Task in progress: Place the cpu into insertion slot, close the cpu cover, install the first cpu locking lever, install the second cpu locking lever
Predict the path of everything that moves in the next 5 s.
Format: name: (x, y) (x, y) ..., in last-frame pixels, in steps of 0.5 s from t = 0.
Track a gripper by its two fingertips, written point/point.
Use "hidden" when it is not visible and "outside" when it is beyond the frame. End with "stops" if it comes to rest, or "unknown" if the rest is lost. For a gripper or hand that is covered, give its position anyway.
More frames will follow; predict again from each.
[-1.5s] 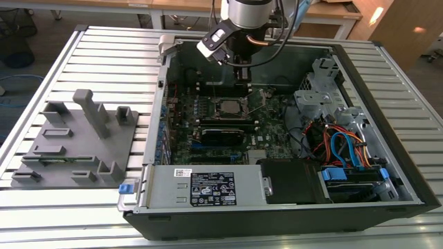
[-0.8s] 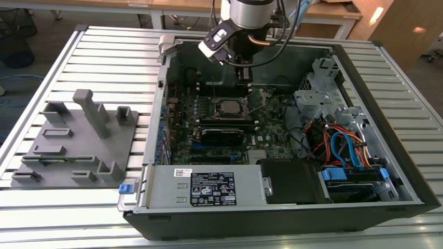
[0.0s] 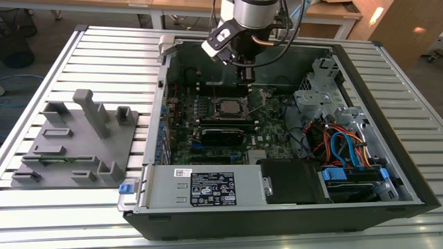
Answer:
gripper: (241, 91)/(241, 91) (241, 91)/(241, 91) (243, 91)/(243, 91) (245, 91)/(245, 91) (247, 91)/(247, 91) (249, 91)/(249, 91) stops

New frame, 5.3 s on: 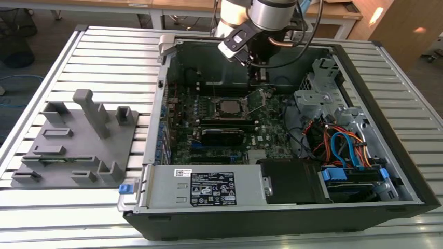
gripper: (252, 91)/(252, 91) (253, 92)/(253, 91) (255, 92)/(255, 92) (257, 93)/(257, 93) (259, 93)/(259, 93) (262, 94)/(262, 94) (265, 94)/(265, 94) (268, 94)/(268, 94) (270, 95)/(270, 95) stops

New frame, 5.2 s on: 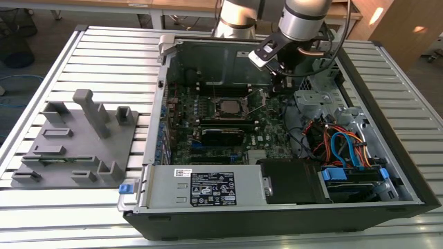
gripper: (273, 97)/(273, 97) (273, 98)/(273, 98) (272, 98)/(272, 98) (271, 98)/(271, 98) (268, 98)/(268, 98) (266, 98)/(266, 98) (265, 98)/(265, 98) (263, 98)/(263, 98) stops

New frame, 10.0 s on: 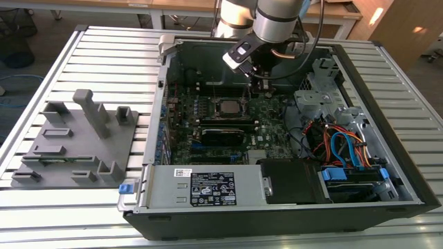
metal CPU socket cover: (246, 96) (244, 96) (236, 103) (230, 107) stops
gripper: (254, 98)/(254, 98) (253, 98)/(253, 98) (251, 98)/(251, 98) (250, 98)/(250, 98) (248, 98)/(248, 98) (246, 99)/(246, 98) (244, 99)/(244, 99) (242, 99)/(242, 99) (240, 100)/(240, 100) (238, 101)/(238, 101) (234, 102)/(234, 102)

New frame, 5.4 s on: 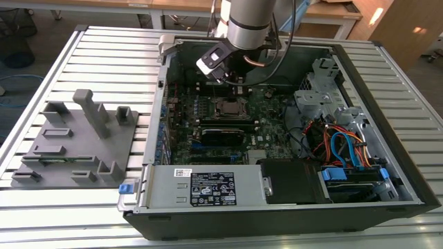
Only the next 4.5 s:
gripper: (232, 103)/(232, 103) (229, 103)/(229, 103) (227, 104)/(227, 104) (225, 105)/(225, 105) (224, 106)/(224, 106) stops

